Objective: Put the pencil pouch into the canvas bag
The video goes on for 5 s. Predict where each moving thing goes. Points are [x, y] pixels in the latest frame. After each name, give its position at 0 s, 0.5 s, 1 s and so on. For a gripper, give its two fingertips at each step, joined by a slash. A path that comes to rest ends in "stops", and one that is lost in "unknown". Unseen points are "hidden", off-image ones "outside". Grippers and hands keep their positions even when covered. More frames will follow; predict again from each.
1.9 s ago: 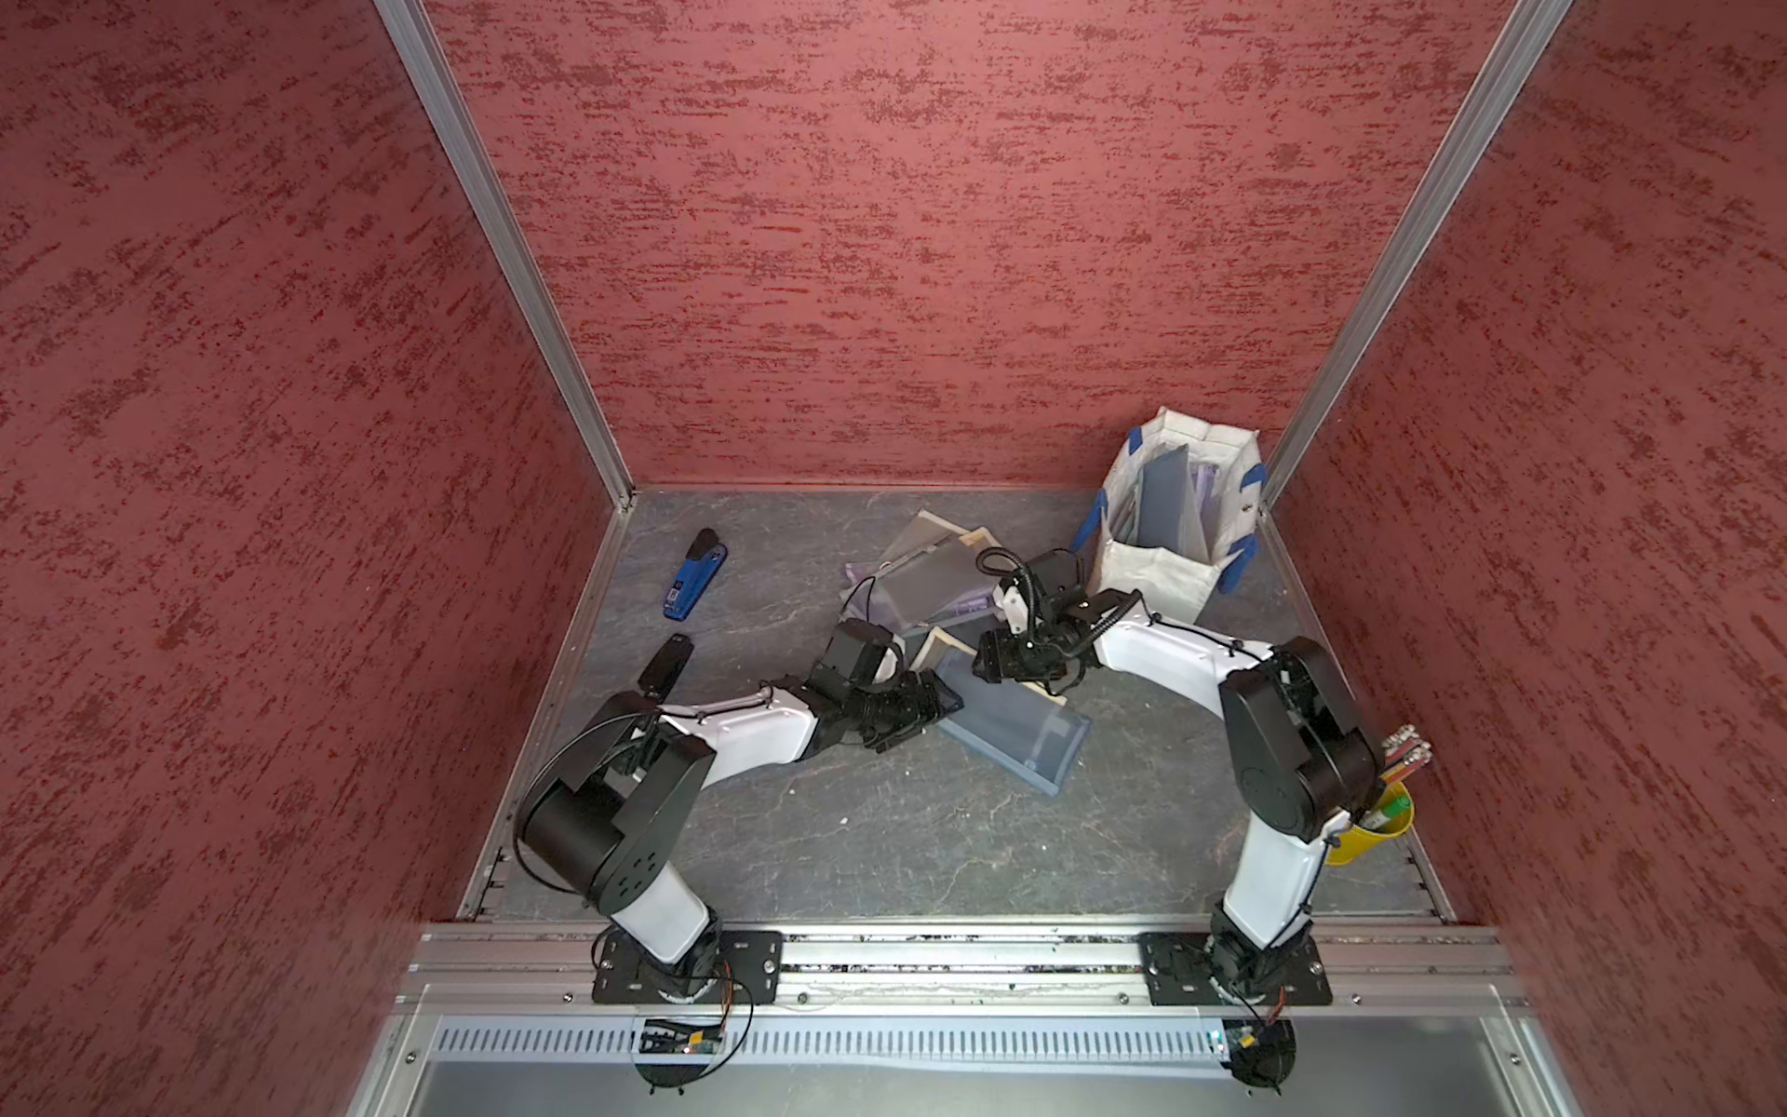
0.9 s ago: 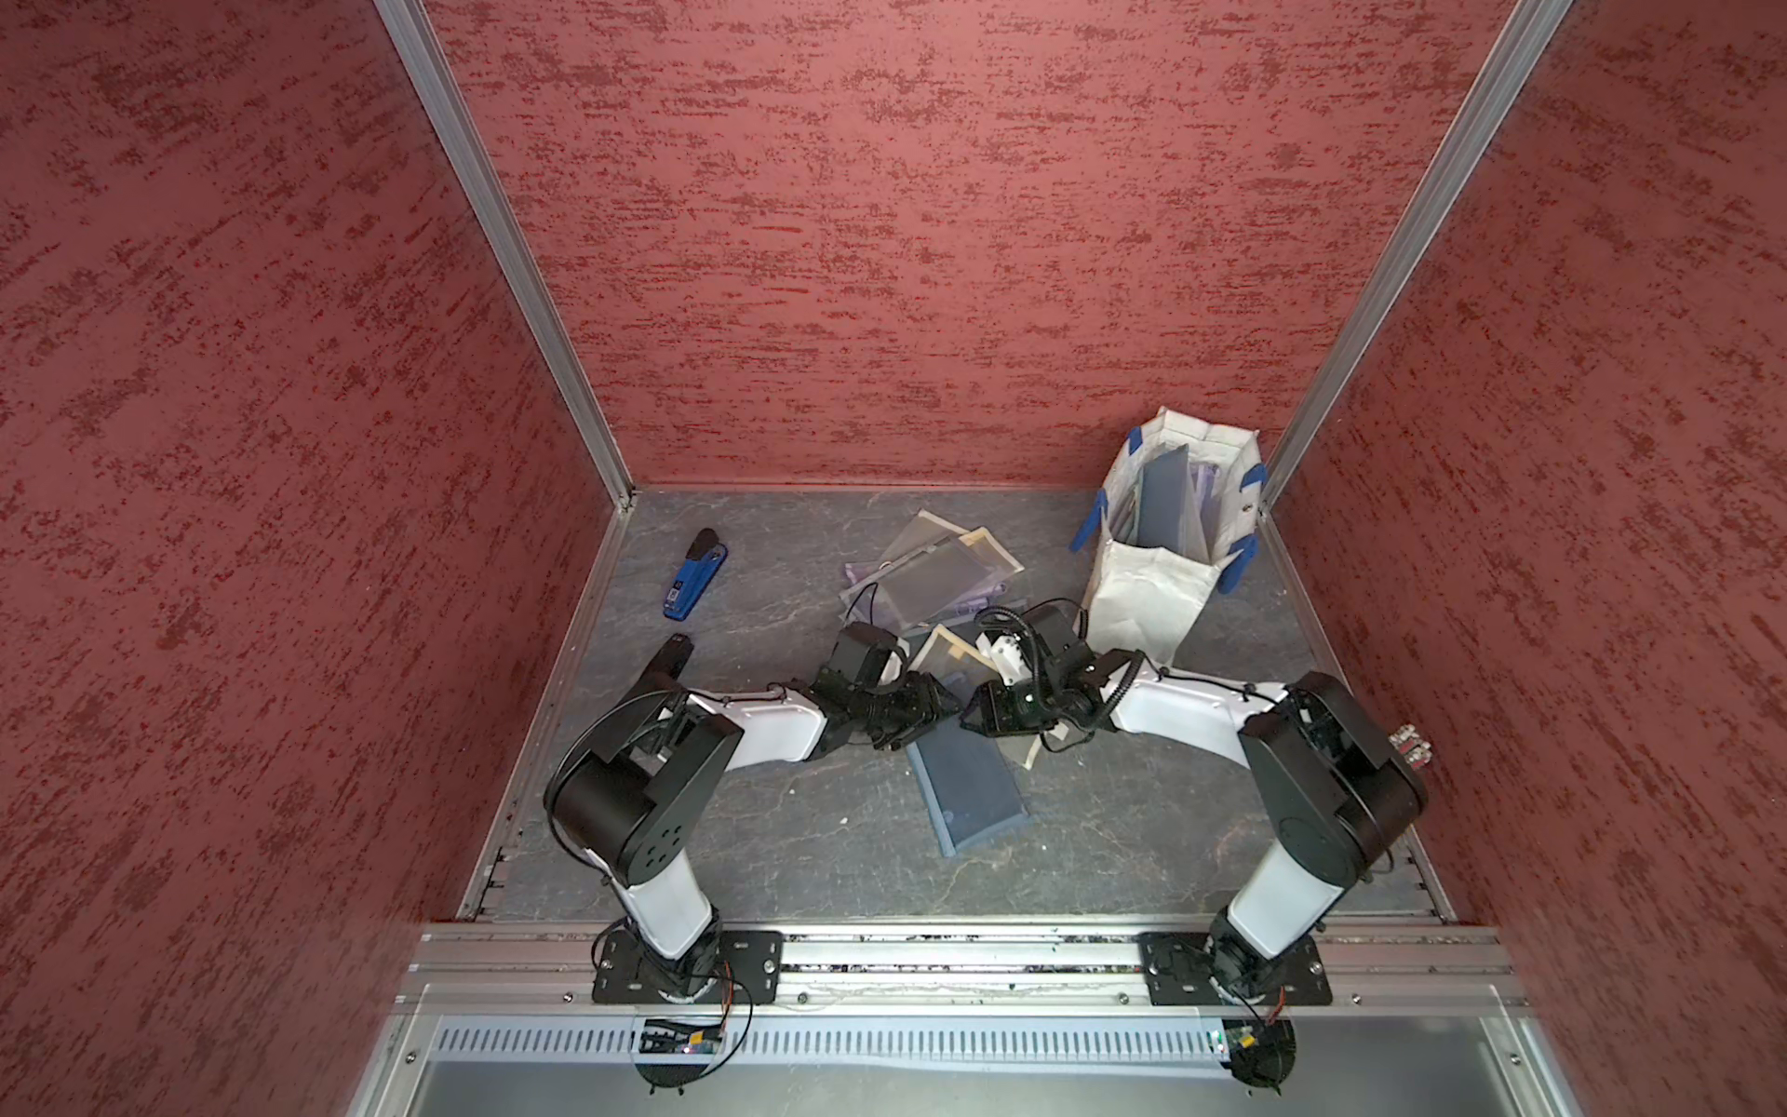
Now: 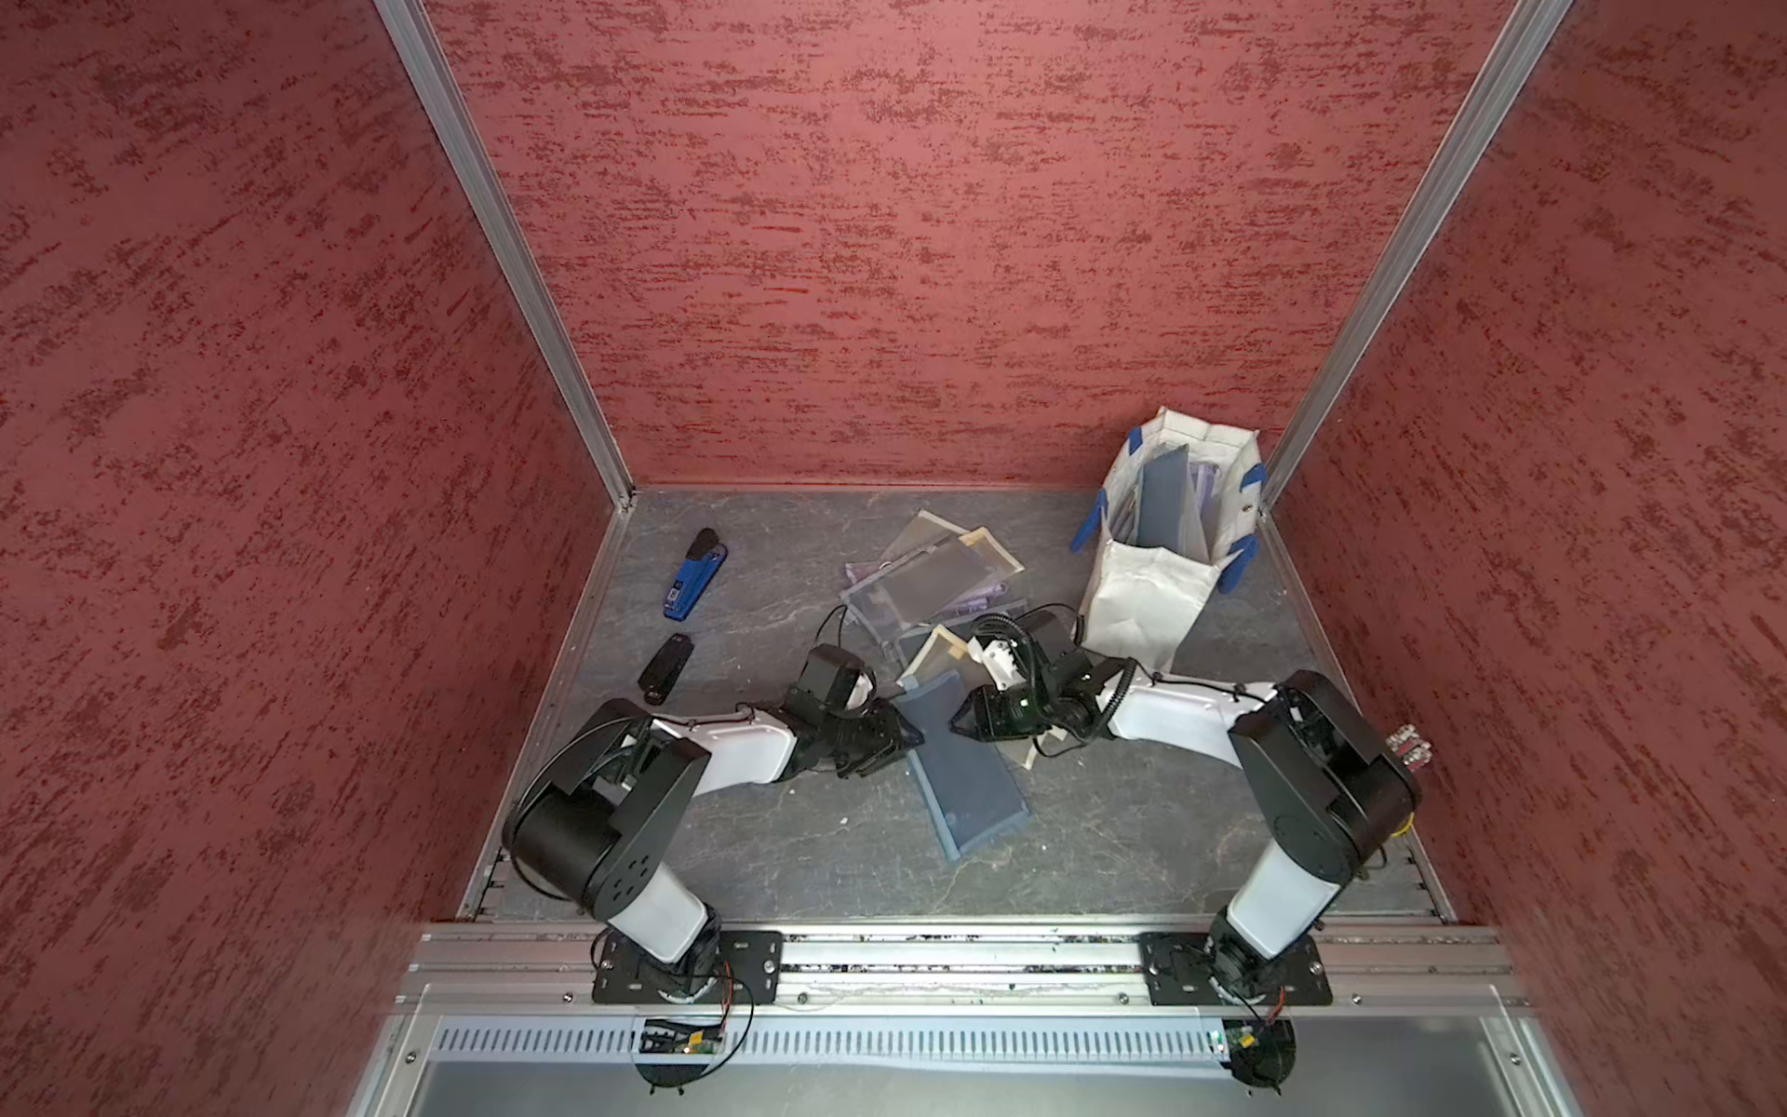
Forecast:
blue mesh pouch: [958, 765] [968, 743] [991, 549] [1115, 427] [1143, 443] [1154, 477] [1164, 508] stops
robot's left gripper: [904, 752]/[922, 739] [902, 735]/[920, 723] [884, 635]/[939, 623] [912, 604]/[972, 599] [923, 612]/[983, 607] [923, 613]/[983, 607] [922, 613]/[981, 607] [895, 649]/[952, 638] [882, 696]/[933, 676] [893, 708]/[942, 685] [917, 729]/[960, 705]
robot's right gripper: [950, 728]/[966, 728] [956, 727]/[956, 727] [975, 521]/[975, 521] [1123, 391]/[1123, 391] [1192, 430]/[1192, 430] [1167, 484]/[1167, 484] [1160, 482]/[1182, 487] [1090, 438]/[1134, 438] [984, 630]/[1025, 630] [964, 648]/[1000, 649] [981, 666]/[1015, 669]

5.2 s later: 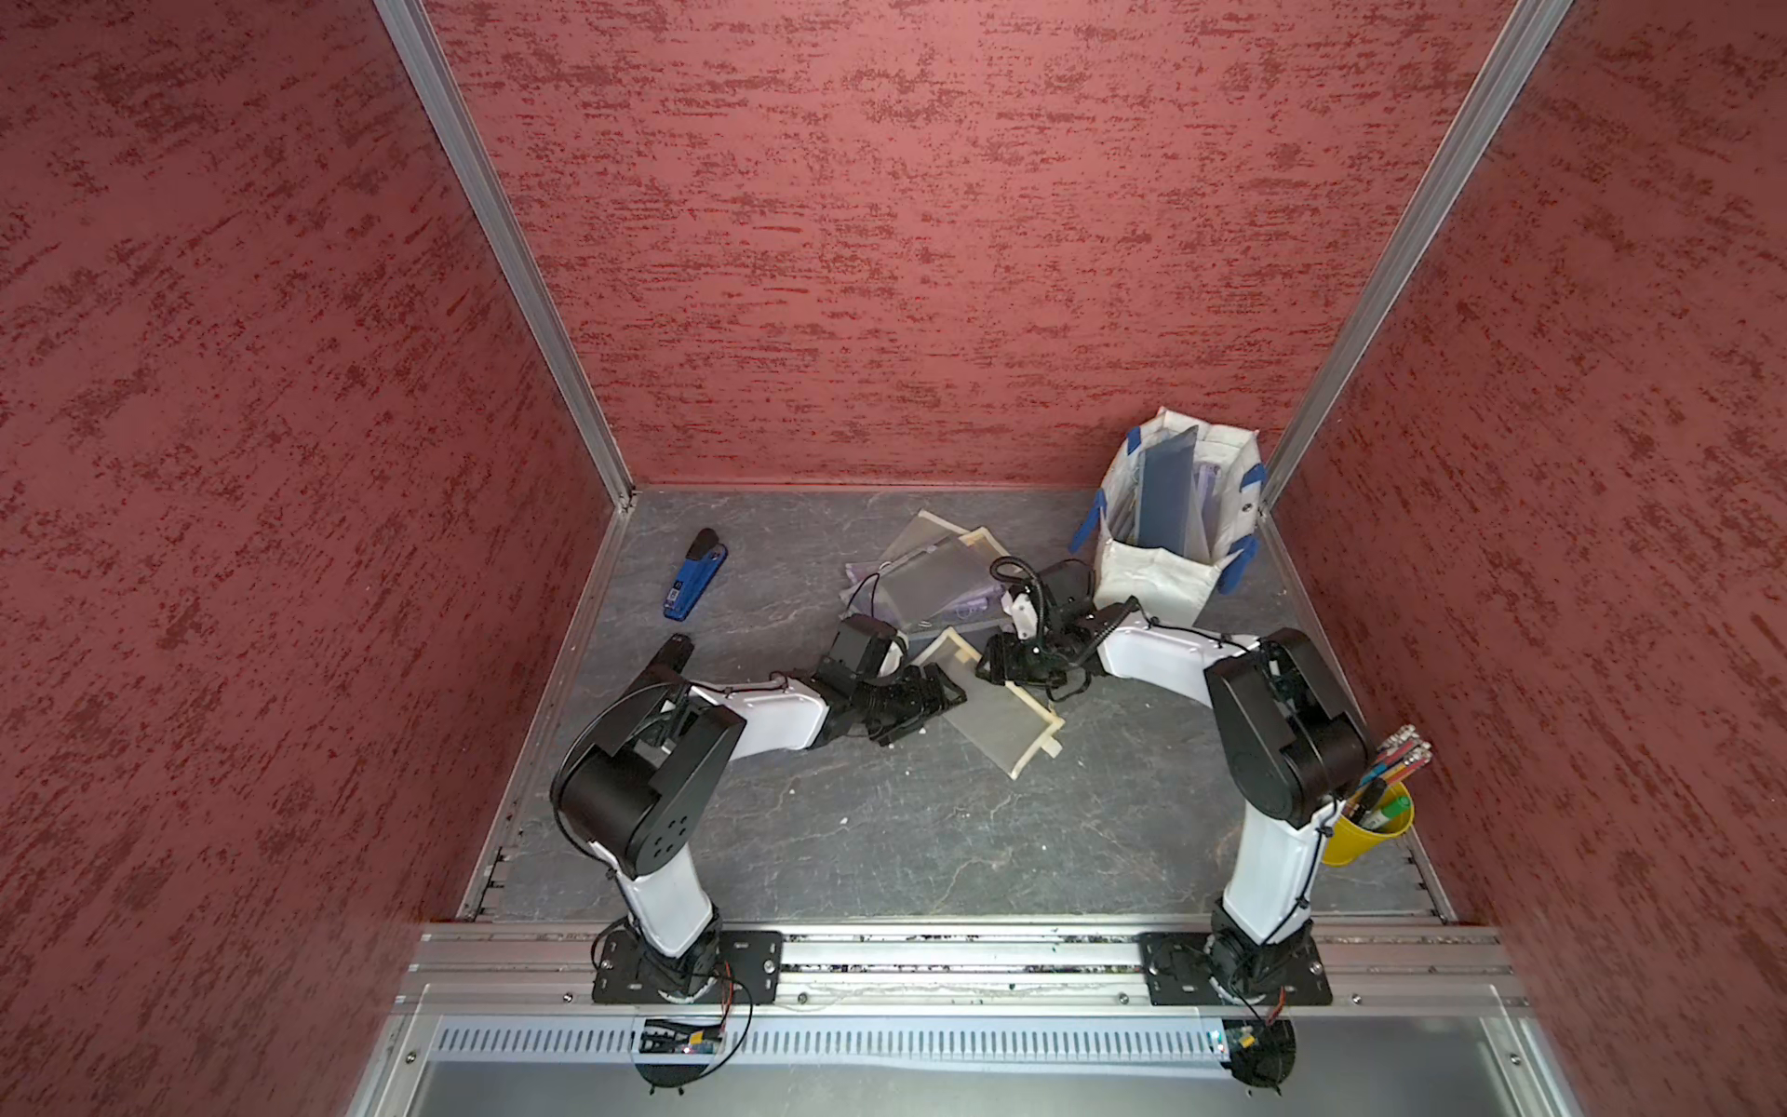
cream-trimmed mesh pouch: [986, 701] [953, 710] [917, 674] [900, 601] [916, 577] [957, 529] [1123, 401] [1166, 443] [1148, 500] [1150, 500] hidden
grey mesh pouch: [972, 656] [960, 677] [952, 684] stops
robot's left gripper: [925, 722]/[965, 699] [941, 707]/[958, 695] [903, 668]/[904, 667] [891, 573]/[892, 573] [911, 556]/[912, 556] [899, 558]/[918, 549] [892, 586]/[937, 574] [912, 599]/[960, 592] [917, 598]/[968, 588] [946, 610]/[999, 596] [941, 673]/[993, 659]
robot's right gripper: [979, 672]/[1011, 676] [958, 703]/[982, 708] [948, 666]/[972, 670] [940, 580]/[961, 578] [935, 580]/[945, 576] [966, 551]/[967, 551] [1141, 397]/[1142, 397] [1180, 456]/[1180, 456] [1164, 516]/[1164, 516] [1174, 468]/[1216, 475] [1050, 549]/[1092, 550]

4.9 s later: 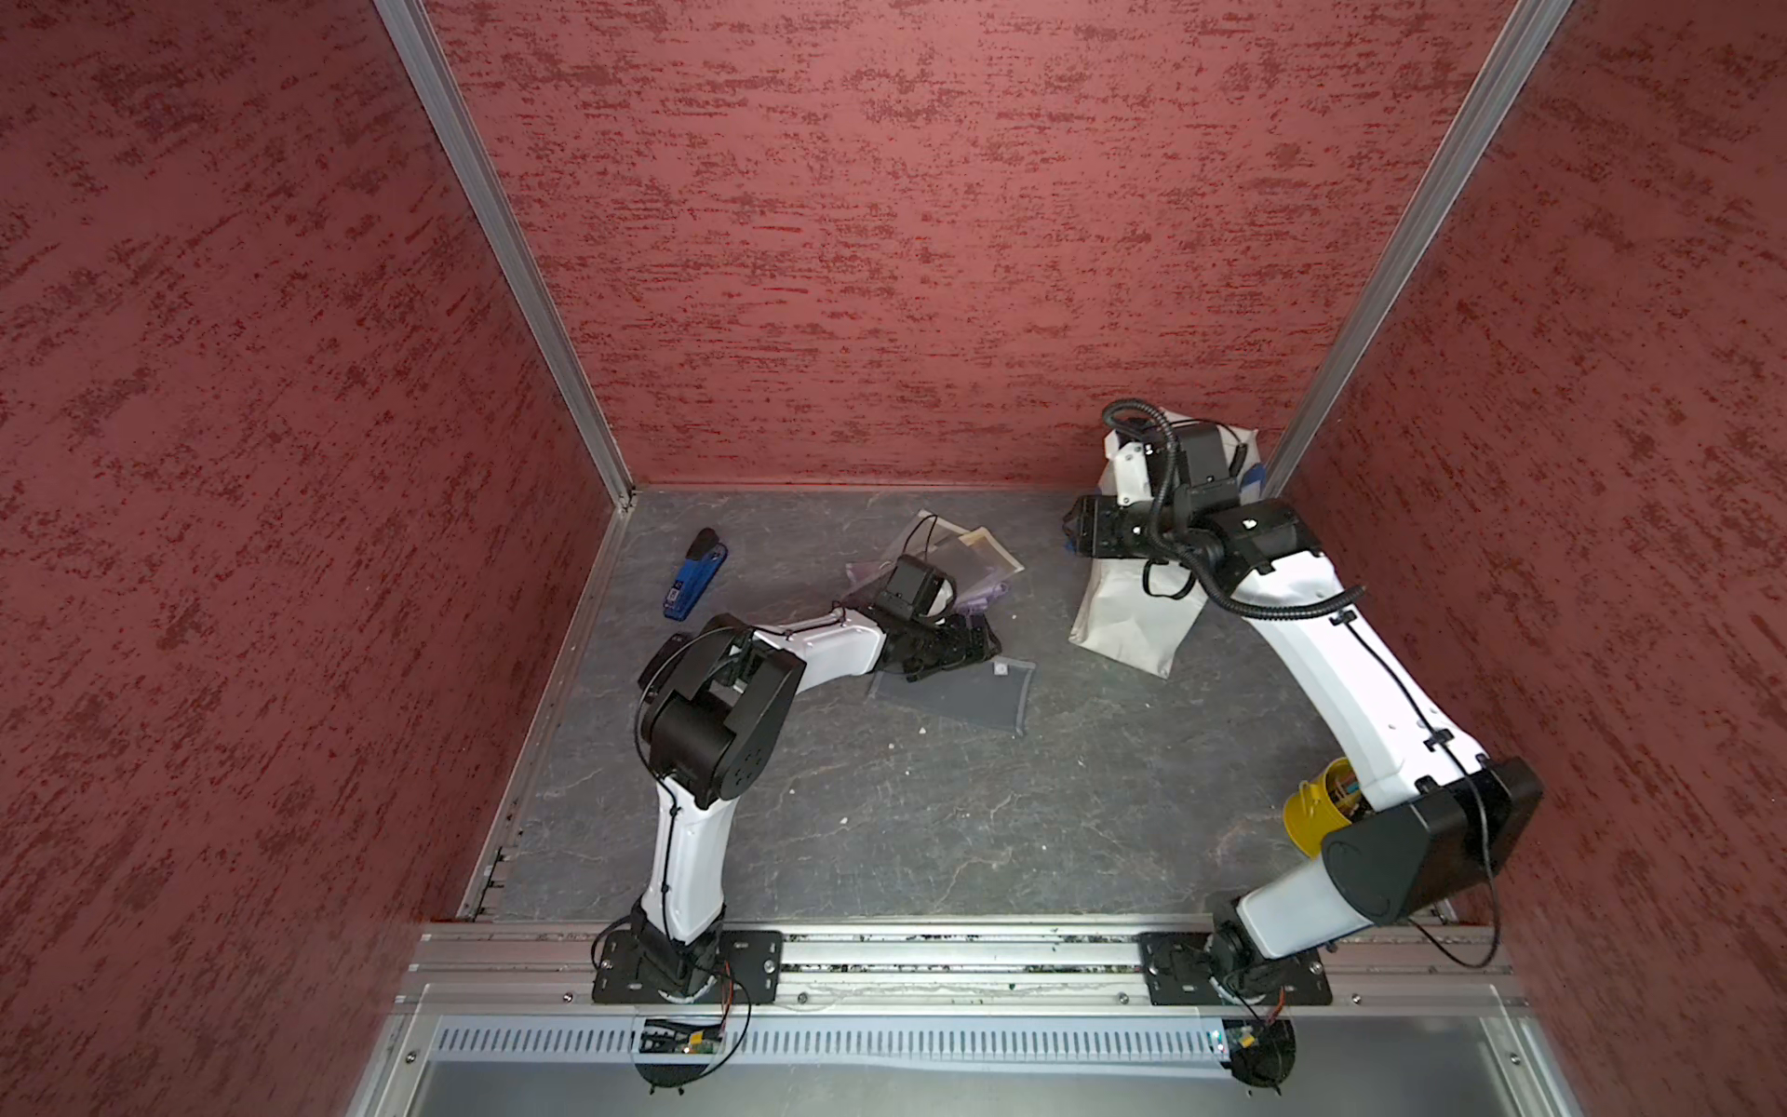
grey mesh pouch: [952, 687] [944, 698] [944, 698] [944, 698] [948, 714] [960, 720] [959, 713] [927, 655] [903, 582] [937, 528] [1014, 448]
robot's left gripper: [947, 662]/[999, 648] [915, 702]/[968, 689] [877, 733]/[929, 714] [873, 730]/[917, 699] [883, 712]/[923, 680] [895, 713]/[932, 684] [916, 699]/[944, 677] [920, 675]/[920, 674] [879, 545]/[879, 544] [909, 522]/[909, 522] [907, 506]/[918, 499]
robot's right gripper: [1069, 522]/[1112, 523] [1000, 595]/[1039, 595] [948, 642]/[984, 642] [945, 661]/[979, 662] [952, 697]/[986, 700] [947, 672]/[980, 676] [954, 715]/[983, 720] [952, 688]/[980, 690] [965, 588]/[988, 585] [943, 575]/[957, 570] [958, 550]/[958, 550]

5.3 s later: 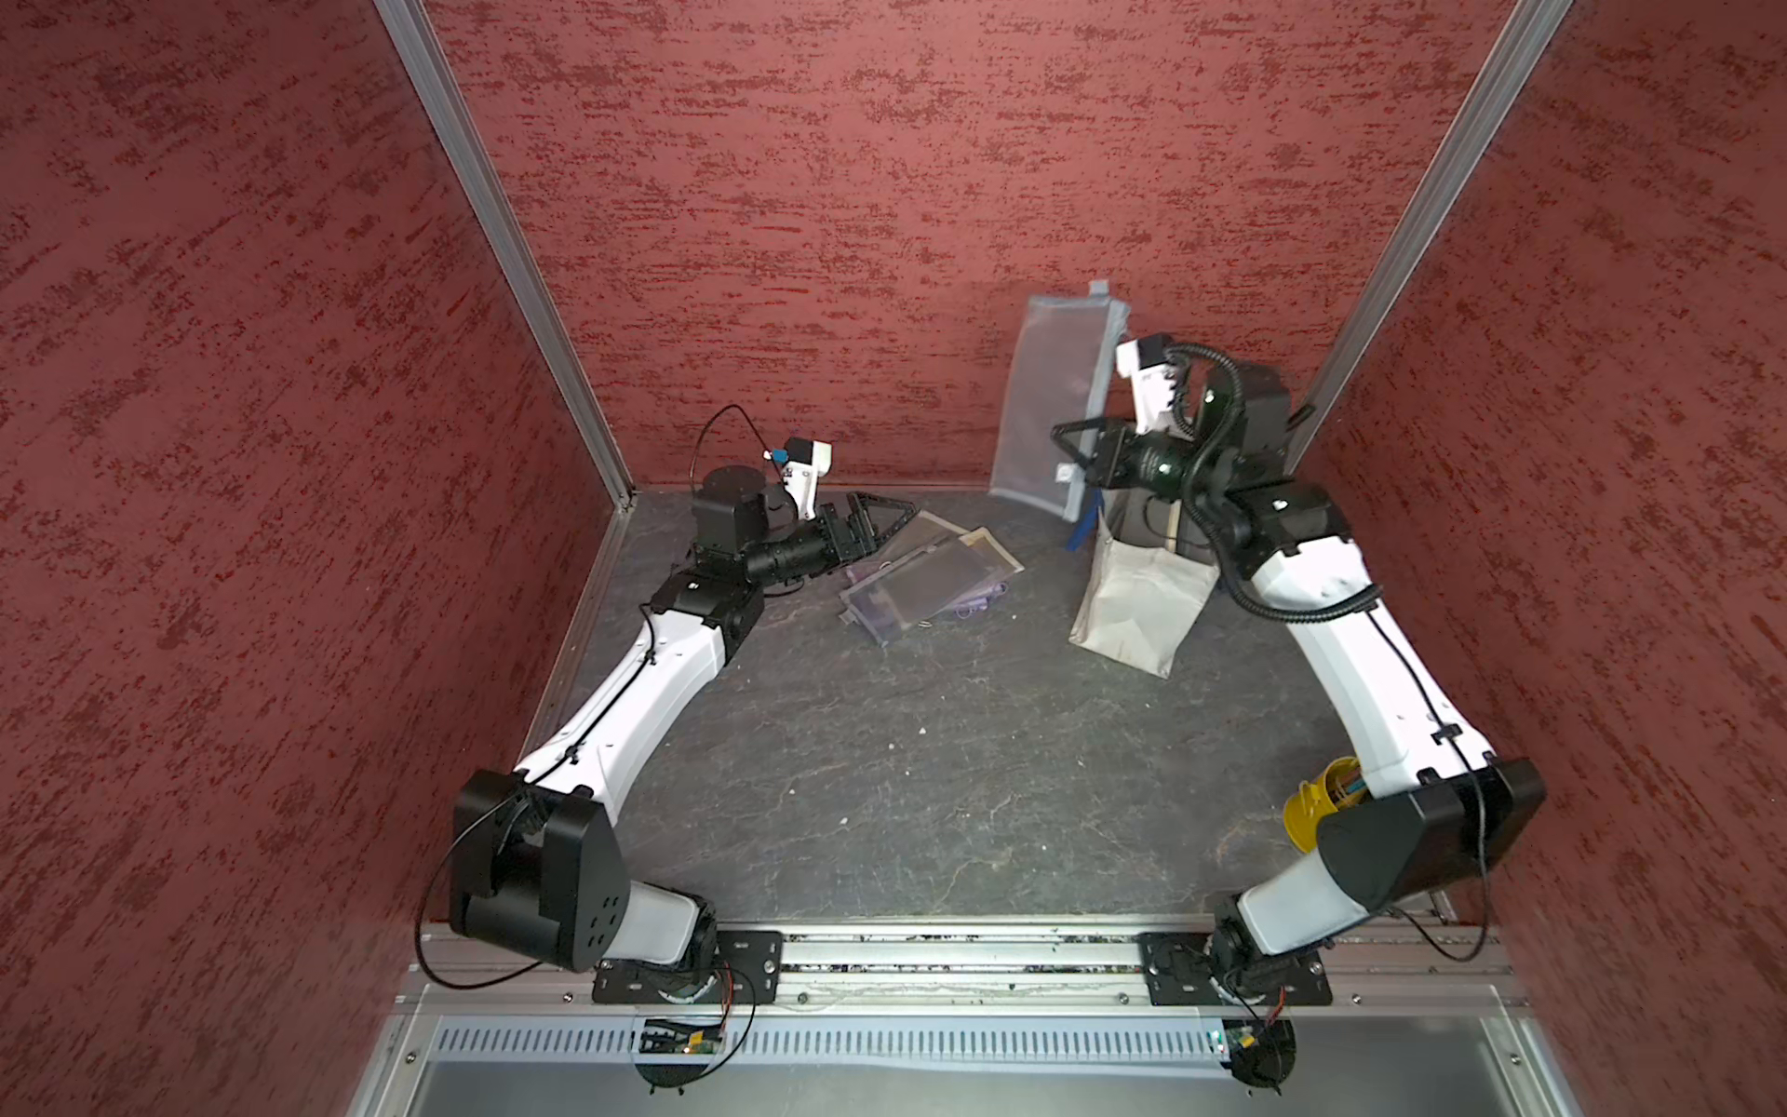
grey mesh pouch: [1055, 405] [1173, 399] [1148, 497] stops
translucent light grey mesh pouch: [927, 584] [927, 584] [927, 584] [927, 584] [927, 584] [927, 584] [929, 602] [935, 683] [937, 735] stops
yellow-trimmed mesh pouch: [944, 575] [944, 575] [944, 575] [944, 575] [944, 575] [944, 575] [945, 582] [943, 652] [938, 699] stops
purple mesh pouch: [924, 586] [924, 586] [924, 586] [924, 586] [924, 586] [924, 586] [928, 598] [926, 676] [922, 727] stops
robot's left gripper: [879, 528]/[912, 510] [894, 552]/[937, 539] [893, 554]/[937, 541] [896, 560]/[940, 546] [891, 561]/[937, 548] [896, 550]/[944, 531] [908, 573]/[954, 556] [901, 664]/[950, 643] [883, 694]/[919, 675] [908, 703]/[937, 689] [872, 701]/[900, 684]
robot's right gripper: [1056, 433]/[1057, 433] [1175, 421]/[1175, 421] [1168, 518]/[1168, 518] [1176, 521]/[1177, 521] [1166, 514]/[1191, 521] [1167, 462]/[1214, 470] [1061, 525]/[1108, 525] [1009, 606]/[1051, 608] [974, 670]/[1011, 676] [940, 689]/[969, 695] [942, 691]/[971, 695]

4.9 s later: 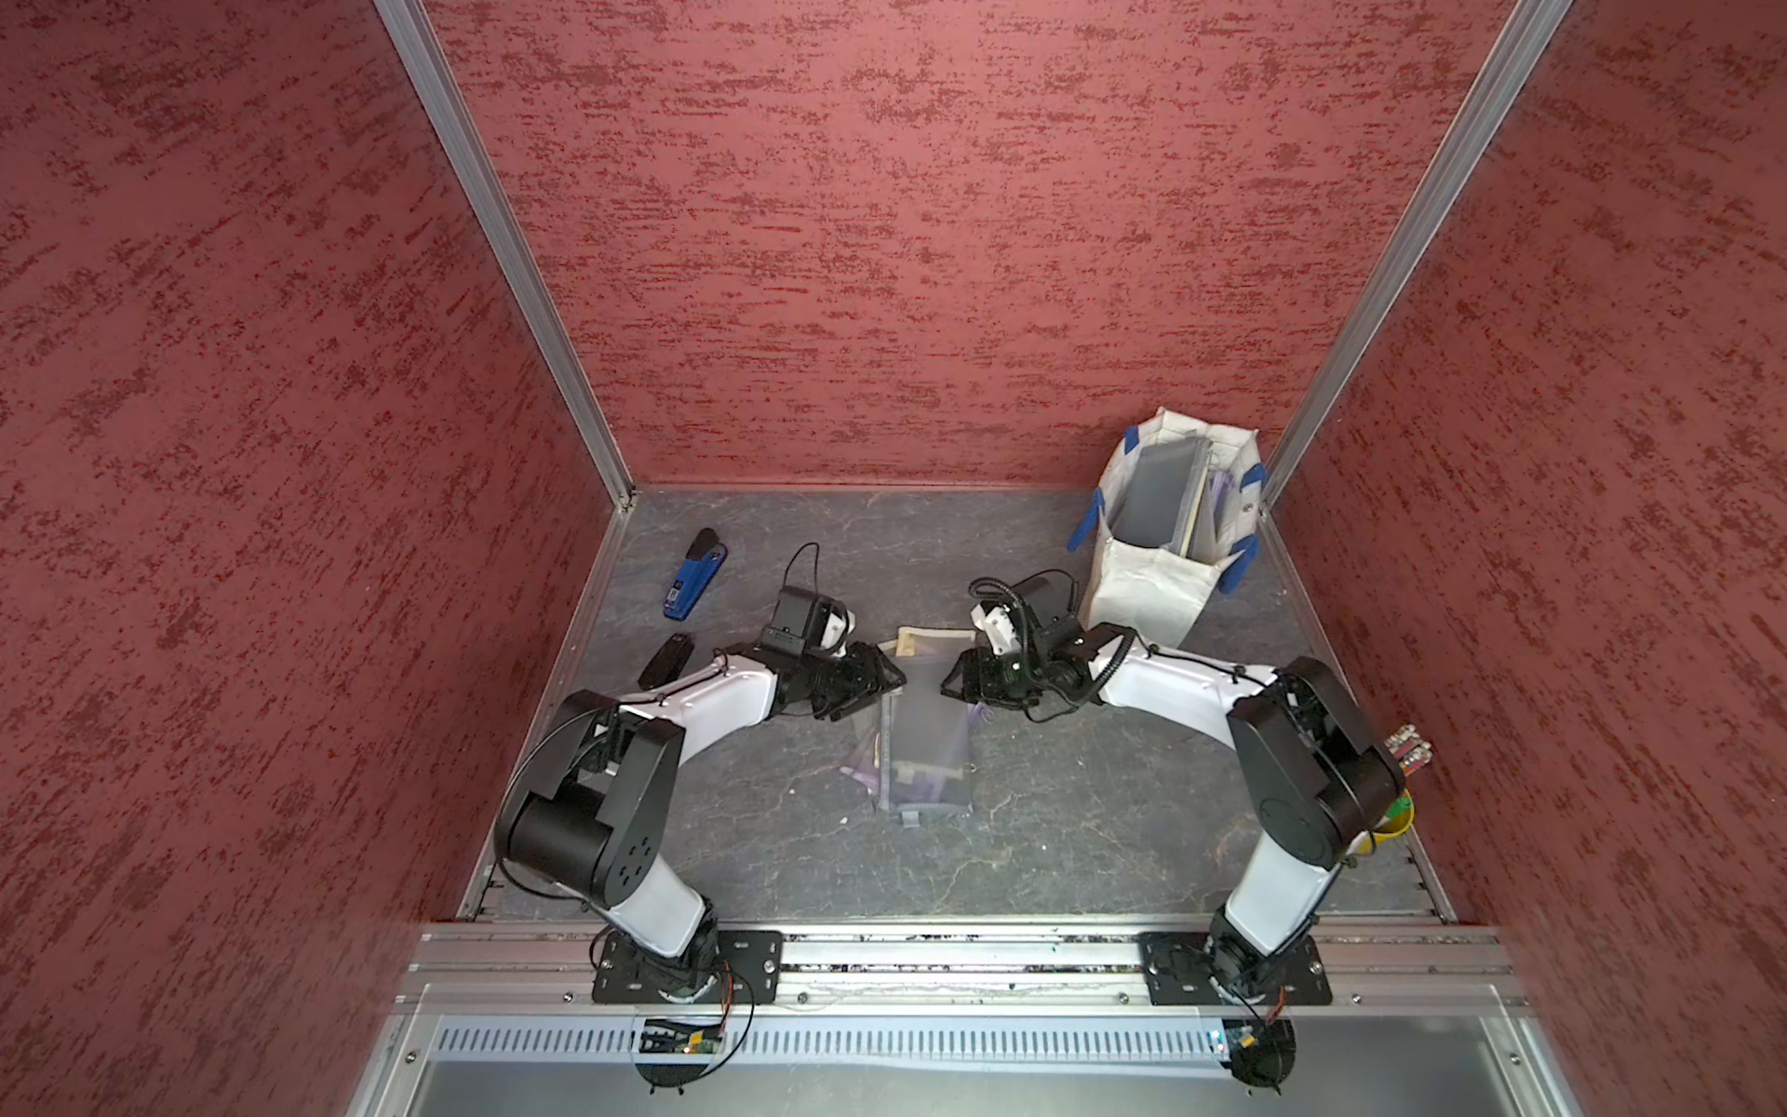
translucent light grey mesh pouch: [930, 740] [933, 740] [941, 731] [983, 639] [1124, 440] [1186, 446] [1171, 486] stops
robot's left gripper: [877, 698]/[905, 681] [888, 712]/[916, 697] [898, 716]/[919, 703] [878, 685]/[925, 667] [917, 644]/[974, 639] [927, 643]/[985, 640] [925, 642]/[983, 638] [909, 643]/[966, 635] [879, 670]/[929, 654] [886, 696]/[925, 682] [897, 717]/[934, 701]
robot's right gripper: [942, 691]/[971, 696] [937, 696]/[965, 700] [933, 693]/[945, 695] [959, 597]/[959, 597] [1130, 396]/[1130, 396] [1203, 407]/[1204, 407] [1173, 473]/[1173, 473] [1181, 450]/[1209, 459] [1115, 473]/[1149, 478] [974, 660]/[1000, 666] [956, 680]/[978, 687]

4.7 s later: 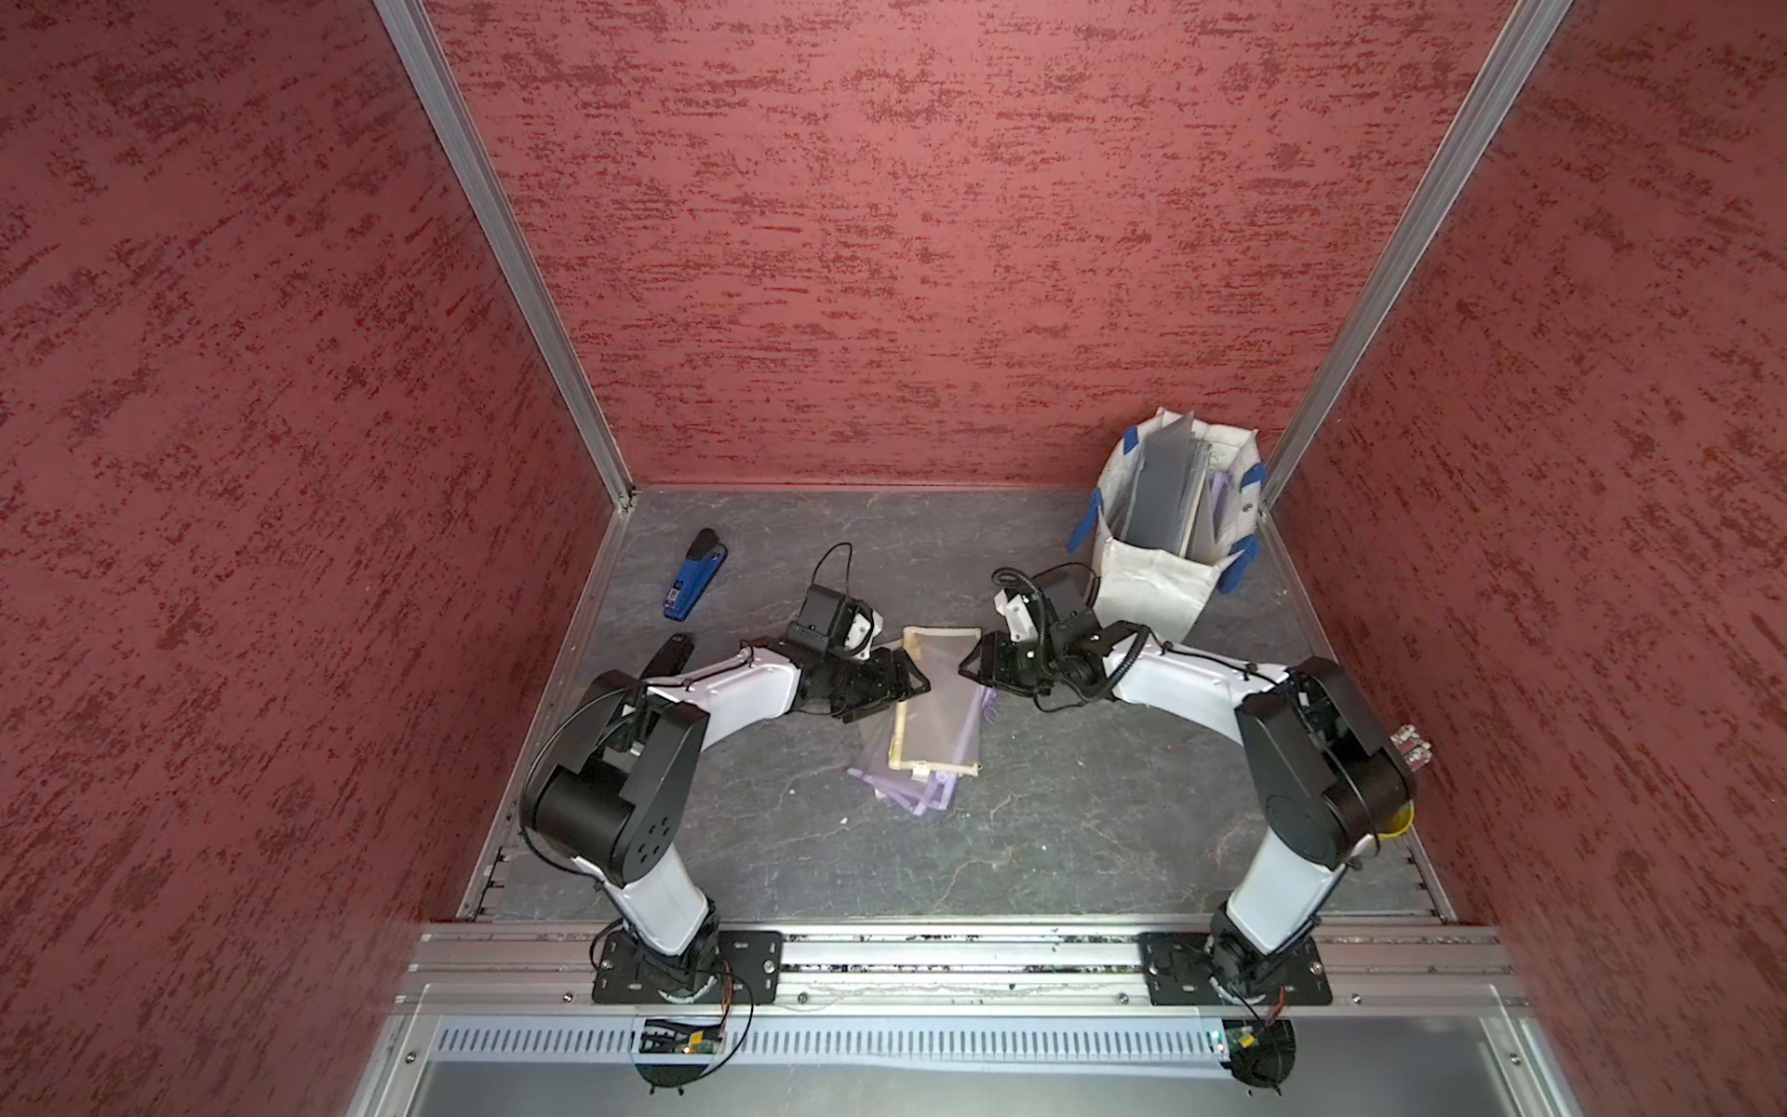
yellow-trimmed mesh pouch: [938, 701] [946, 687] [953, 673] [986, 631] [1057, 547] [1128, 464] [1148, 464] [1155, 484] [1156, 509] stops
robot's left gripper: [891, 703]/[929, 688] [906, 722]/[941, 706] [919, 718]/[945, 706] [901, 688]/[937, 674] [908, 634]/[961, 625] [967, 610]/[1023, 611] [986, 633]/[1042, 634] [979, 631]/[1035, 629] [978, 634]/[1034, 631] [969, 636]/[1025, 632] [934, 643]/[988, 636]
robot's right gripper: [960, 670]/[983, 677] [954, 681]/[976, 688] [950, 683]/[959, 686] [955, 619]/[955, 619] [1062, 467]/[1062, 467] [1145, 447]/[1145, 447] [1191, 421]/[1191, 421] [1168, 483]/[1168, 483] [1175, 521]/[1175, 521] [1168, 527]/[1183, 533] [1180, 459]/[1224, 470]

